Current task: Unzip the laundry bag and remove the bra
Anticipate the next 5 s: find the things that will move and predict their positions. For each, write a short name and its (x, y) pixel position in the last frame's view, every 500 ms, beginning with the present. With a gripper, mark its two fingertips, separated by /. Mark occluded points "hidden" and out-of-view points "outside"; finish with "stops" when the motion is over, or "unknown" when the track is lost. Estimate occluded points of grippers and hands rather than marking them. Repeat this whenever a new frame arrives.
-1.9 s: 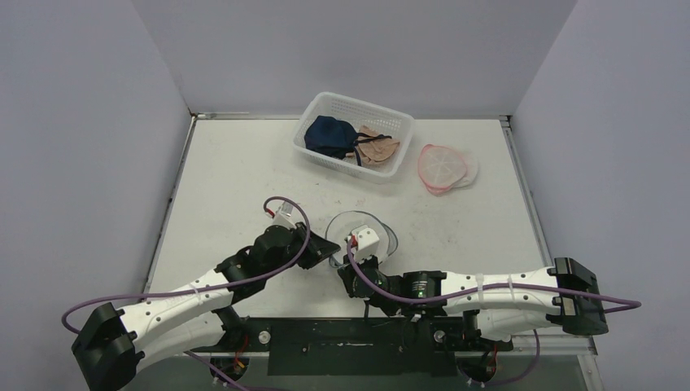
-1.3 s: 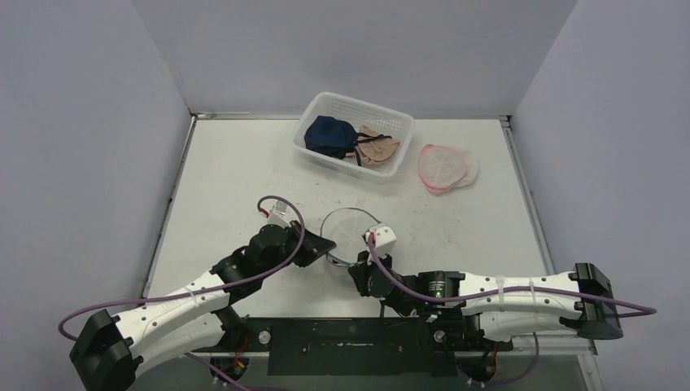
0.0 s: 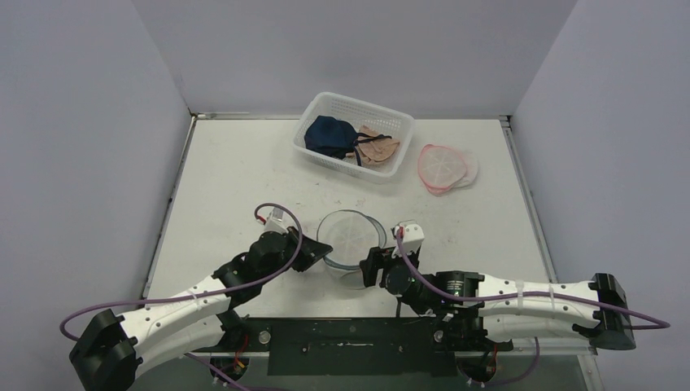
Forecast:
white mesh laundry bag with grey trim: (351, 248) (354, 248) (353, 247) (336, 238) (317, 246) (335, 263) (343, 266) (349, 268) (350, 267) (348, 268) (325, 259)
orange bra with black straps: hidden hidden hidden hidden (305, 275) (339, 280) (344, 281) (347, 283) (348, 282) hidden hidden
robot's left gripper: (330, 248)/(331, 247) (334, 249)/(334, 248) (334, 249)/(335, 248) (309, 258)/(325, 243) (261, 247)/(273, 235) (275, 257)/(295, 249) (297, 268)/(321, 266) (312, 270)/(325, 269) (314, 270)/(321, 269) (318, 271)/(320, 271) (311, 240)/(313, 239)
robot's right gripper: (362, 262)/(388, 257) (363, 257)/(386, 263) (356, 243)/(372, 253) (354, 231)/(357, 231) (317, 241)/(320, 240) (347, 258)/(350, 256) (360, 260)/(362, 258) (362, 261)/(364, 259) (362, 260)/(365, 258) (363, 258)/(366, 256) (363, 257)/(379, 241)

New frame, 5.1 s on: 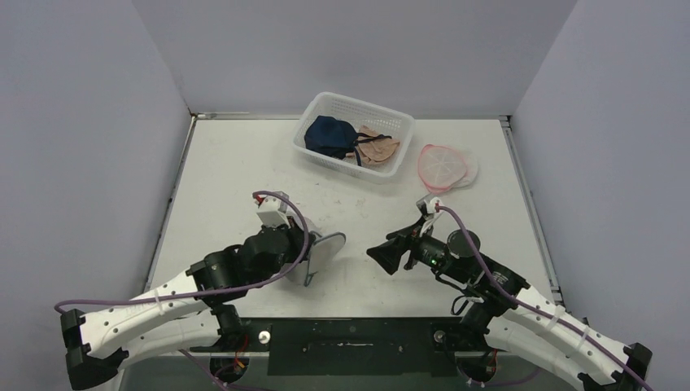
white mesh laundry bag with grey trim: (313, 253) (347, 245) (340, 247) (342, 248) (344, 248) (347, 244) (352, 238) (351, 238) (359, 237) (349, 229) (348, 233)
orange bra with black straps: hidden hidden hidden hidden hidden (348, 244) (344, 237) (335, 241) (335, 241) (336, 235) (333, 241)
robot's left gripper: (312, 235)/(314, 235) (320, 223)/(322, 223) (332, 230)/(334, 230) (341, 232)/(343, 232) (344, 235)/(345, 235) (340, 235)/(342, 235) (318, 231)/(320, 231) (304, 244)/(305, 244) (307, 245)/(308, 244) (310, 243)/(312, 243) (304, 245)/(306, 245)
robot's right gripper: (368, 250)/(386, 236) (351, 241)/(369, 240) (340, 242)/(359, 246) (344, 235)/(359, 240) (351, 231)/(361, 236) (364, 238)/(366, 238) (377, 229)/(380, 228) (402, 229)/(405, 229) (415, 227)/(439, 229) (359, 238)/(383, 231) (338, 250)/(358, 237)

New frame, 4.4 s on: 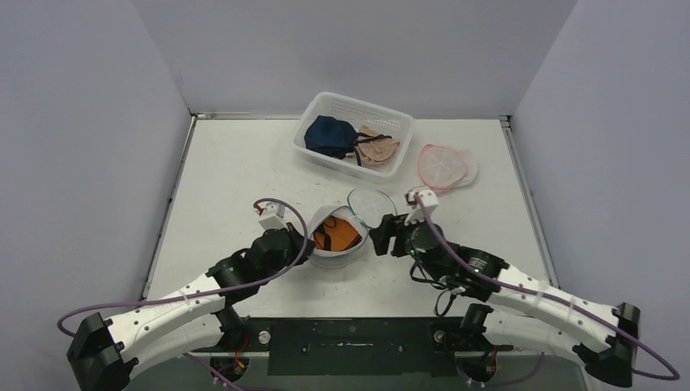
white mesh laundry bag with grey trim: (349, 229) (348, 232) (348, 236) (346, 236) (344, 231) (344, 232) (348, 235) (361, 243) (362, 241) stops
orange bra with black straps: (336, 234) (334, 240) (331, 246) (330, 247) (332, 241) (331, 242) (329, 248) (337, 251) (342, 249) (347, 247) (351, 244)
robot's left gripper: (312, 243)/(313, 242) (304, 245)/(306, 245) (304, 248)/(305, 248) (303, 253)/(305, 252) (300, 258)/(302, 257) (301, 260)/(302, 260) (303, 255)/(305, 254) (312, 250)/(314, 249) (314, 248)/(316, 248) stops
robot's right gripper: (371, 232)/(394, 226) (341, 248)/(362, 236) (333, 265)/(348, 252) (326, 265)/(345, 251) (312, 264)/(331, 250) (310, 258)/(332, 244) (321, 265)/(341, 254) (329, 265)/(354, 254) (323, 249)/(350, 237) (322, 255)/(343, 244) (336, 245)/(346, 241)

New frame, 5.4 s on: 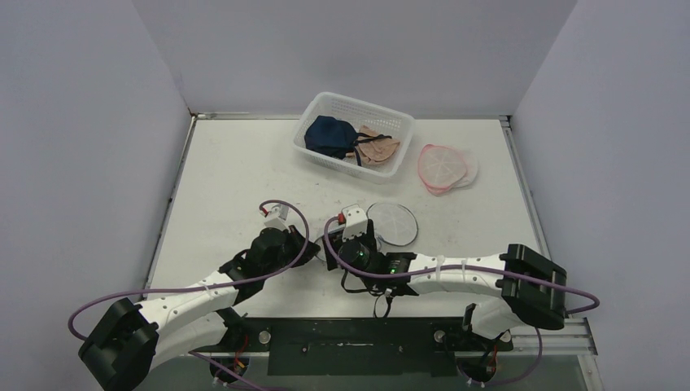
robot's right gripper: (327, 248)/(353, 238) (332, 244)/(347, 238) (339, 240)/(357, 235) (333, 244)/(352, 238) (326, 248)/(353, 237) (320, 247)/(344, 236) (329, 243)/(346, 236) (337, 240)/(342, 238) (338, 247)/(341, 245) (337, 251)/(340, 248) (344, 250)/(347, 248)

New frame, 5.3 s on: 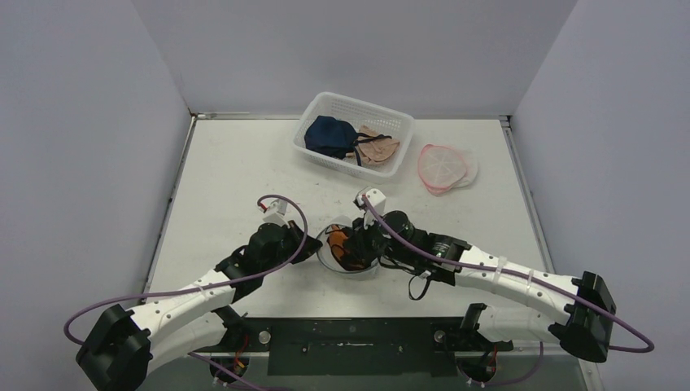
orange bra with black straps: (347, 246) (355, 223) (362, 200) (369, 184) (372, 194) (370, 194) (359, 180) (348, 167) (345, 137) (344, 101) (341, 113)
robot's left gripper: (319, 242)/(320, 242) (318, 245)/(319, 244) (304, 240)/(327, 229) (320, 203)/(337, 186) (344, 204)/(362, 190) (355, 201)/(367, 194) (365, 200)/(366, 199) (348, 176)/(349, 175) (321, 116)/(322, 115) (337, 96)/(338, 95) (333, 109)/(335, 108)
robot's right gripper: (345, 243)/(347, 241) (353, 213)/(355, 211) (373, 194)/(376, 192) (366, 200)/(369, 197) (361, 211)/(363, 207) (357, 214)/(359, 211) (346, 232)/(367, 200) (344, 216)/(375, 179) (368, 227)/(401, 214) (367, 248)/(398, 235) (382, 244)/(412, 235)

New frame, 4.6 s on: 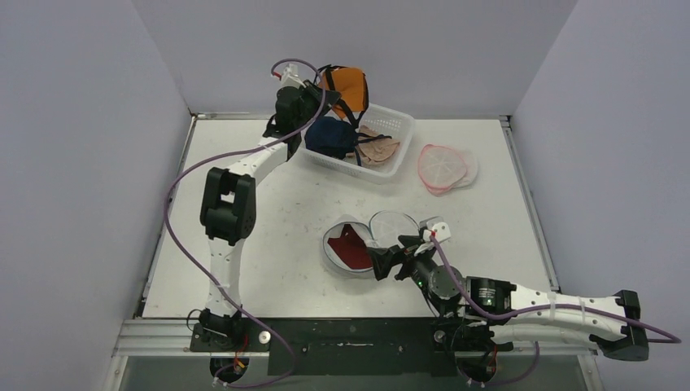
orange bra with black straps: (344, 92) (339, 120) (342, 128) (364, 111) (373, 130) (371, 135) (369, 140) stops
robot's left gripper: (337, 95)/(338, 94) (332, 120)/(334, 119) (335, 129)/(336, 128) (356, 111)/(358, 110) (365, 131)/(367, 130) (358, 142)/(365, 140) (343, 151)/(365, 146) (339, 128)/(354, 125) (358, 137)/(360, 137) (351, 136)/(363, 134) (305, 182)/(326, 176)
robot's right gripper: (368, 248)/(399, 236) (385, 243)/(415, 235) (389, 244)/(420, 238) (391, 244)/(422, 238) (397, 243)/(427, 238) (412, 235)/(443, 232) (415, 233)/(446, 230) (414, 233)/(445, 230) (414, 233)/(445, 230) (409, 235)/(440, 231) (378, 248)/(411, 237)

